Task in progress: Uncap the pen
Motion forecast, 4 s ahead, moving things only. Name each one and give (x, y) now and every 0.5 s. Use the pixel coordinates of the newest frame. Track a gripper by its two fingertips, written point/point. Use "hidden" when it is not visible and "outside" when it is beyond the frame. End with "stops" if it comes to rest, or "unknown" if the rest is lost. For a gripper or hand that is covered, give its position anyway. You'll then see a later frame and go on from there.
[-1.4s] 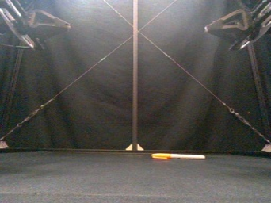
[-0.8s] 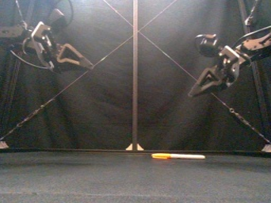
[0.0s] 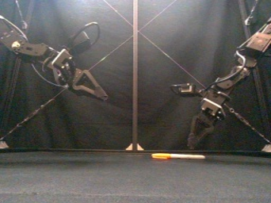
white marker pen with orange tip: (180, 156) (181, 156) (163, 130) (145, 99) (138, 87) (143, 85) (148, 83) (152, 81) (154, 80)
orange pen cap: (161, 156) (162, 156) (144, 127) (125, 94) (118, 81) (111, 80) (104, 78) (96, 73) (93, 70)
robot's left gripper: (97, 91)/(97, 90) (97, 93)/(96, 90) (103, 89)/(102, 83) (106, 85)/(106, 76) (110, 81)/(109, 72) (112, 80)/(112, 76) (103, 77)/(102, 73) (90, 71)/(88, 67) (87, 69)/(86, 65)
robot's right gripper: (185, 135)/(186, 137) (189, 149)/(190, 149) (174, 124)/(173, 125) (158, 94)/(157, 95) (151, 83)/(150, 85) (150, 82)/(149, 84) (159, 84)/(157, 86) (166, 76)/(165, 78) (167, 77)/(165, 79)

